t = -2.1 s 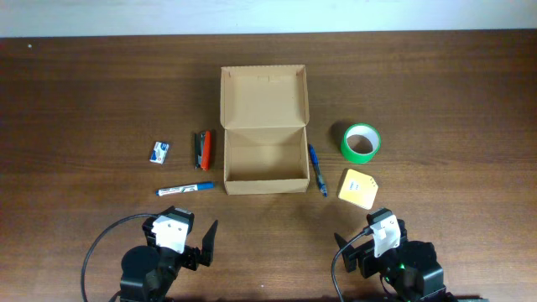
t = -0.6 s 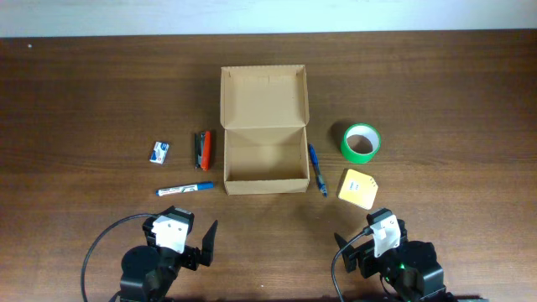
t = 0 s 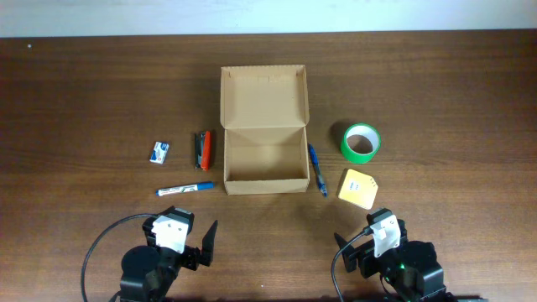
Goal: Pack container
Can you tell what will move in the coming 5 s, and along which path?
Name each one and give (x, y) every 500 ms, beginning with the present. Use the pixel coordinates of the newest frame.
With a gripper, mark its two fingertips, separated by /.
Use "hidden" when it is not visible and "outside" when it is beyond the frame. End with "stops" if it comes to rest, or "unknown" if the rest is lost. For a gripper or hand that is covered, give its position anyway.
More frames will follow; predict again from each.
robot's right gripper: (337, 235)/(372, 217) (330, 216)/(365, 196) (330, 213)/(348, 206) (314, 204)/(341, 205) (320, 155)/(360, 159) (331, 129)/(375, 134) (351, 119)/(392, 128) (354, 130)/(392, 137) (360, 135)/(395, 141) (357, 140)/(388, 144) (361, 141)/(380, 143)

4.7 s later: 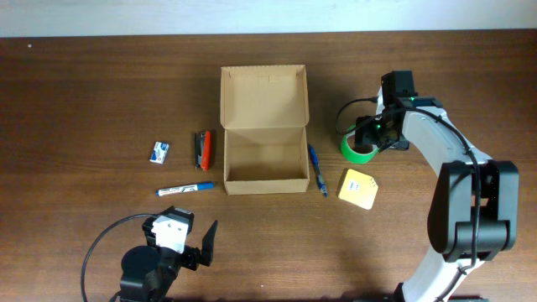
green tape roll: (360, 143) (356, 140) (354, 141) (347, 98) (299, 95) (259, 117) (250, 131) (249, 140) (252, 147) (245, 153) (250, 156)
robot's right gripper: (358, 139)/(386, 142) (364, 140)/(376, 141) (369, 144)/(369, 144) (374, 102)/(374, 102) (308, 89)/(308, 89) (272, 110)/(272, 110) (267, 129)/(268, 129) (266, 142)/(266, 142) (269, 149)/(270, 149) (261, 154)/(262, 154) (252, 154)/(270, 153)

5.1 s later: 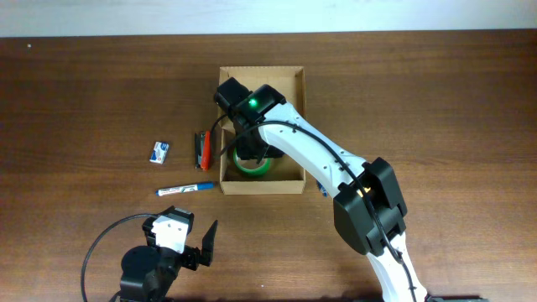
yellow sticky note pad: (358, 189) (358, 189) (358, 189) (358, 189) (358, 189) (358, 189) (359, 189) (359, 189) (360, 189) (362, 187) (362, 176)
robot's right gripper: (252, 154)/(270, 153) (255, 155)/(273, 152) (265, 157)/(280, 152) (305, 114)/(350, 113) (357, 123)/(404, 126) (365, 164)/(411, 168) (349, 171)/(387, 183) (344, 185)/(379, 199) (344, 185)/(379, 199) (349, 186)/(376, 196) (348, 172)/(376, 180)

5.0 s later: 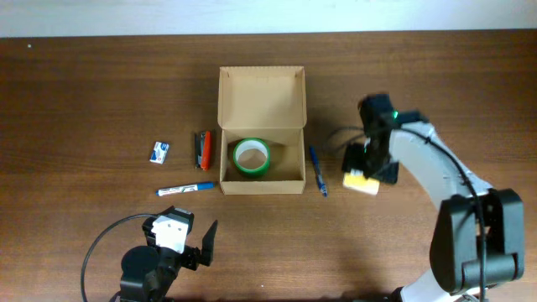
yellow sticky note pad: (362, 176) (326, 137) (278, 159) (283, 157) (286, 159) (287, 160) (287, 160) (287, 160) (287, 160) hidden hidden
robot's right gripper: (348, 172)/(376, 180) (309, 135)/(339, 136) (262, 159)/(289, 153) (270, 159)/(297, 154) (266, 155)/(300, 151) (265, 156)/(301, 151) (283, 153)/(285, 152) (270, 149)/(271, 149) (255, 155)/(255, 155) (249, 162)/(249, 162) (240, 167)/(240, 167)

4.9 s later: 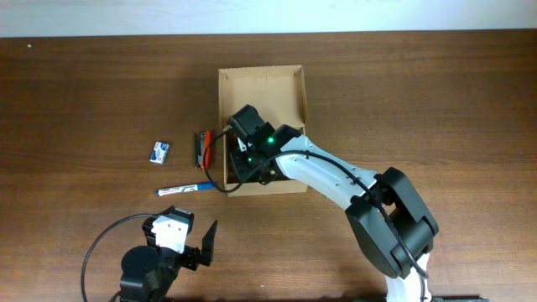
robot's left gripper: (175, 210)/(215, 223) (175, 210)/(215, 223) (175, 210)/(215, 223) (175, 210)/(215, 223) (175, 210)/(215, 223) (175, 210)/(215, 223) (175, 210)/(215, 223) (173, 210)/(213, 222) (179, 203)/(219, 218) (173, 192)/(215, 205) (163, 170)/(208, 173)
robot's right gripper: (243, 166)/(243, 166) (237, 168)/(237, 168) (242, 169)/(242, 169) (257, 133)/(257, 133) (331, 131)/(331, 131) (358, 172)/(358, 172) (371, 210)/(390, 200) (356, 219)/(402, 196) stops

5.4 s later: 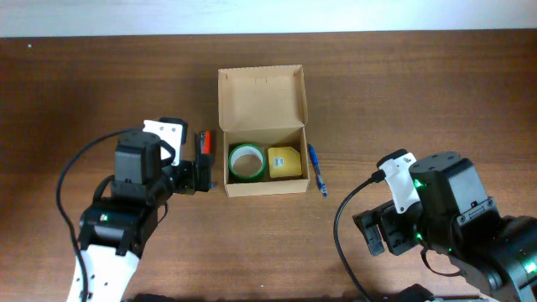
red and black stapler: (202, 150) (202, 150) (202, 150) (202, 150) (203, 150) (203, 150) (204, 150) (204, 151) (203, 146) (205, 127) (206, 115)
robot's left gripper: (165, 153)/(210, 157) (166, 156)/(208, 157) (166, 159)/(204, 163) (175, 148)/(211, 154) (181, 147)/(215, 152) (187, 147)/(221, 152) (196, 151)/(214, 153) (199, 153)/(210, 154) (198, 157)/(208, 157) (184, 128)/(196, 128) (233, 125)/(244, 130)

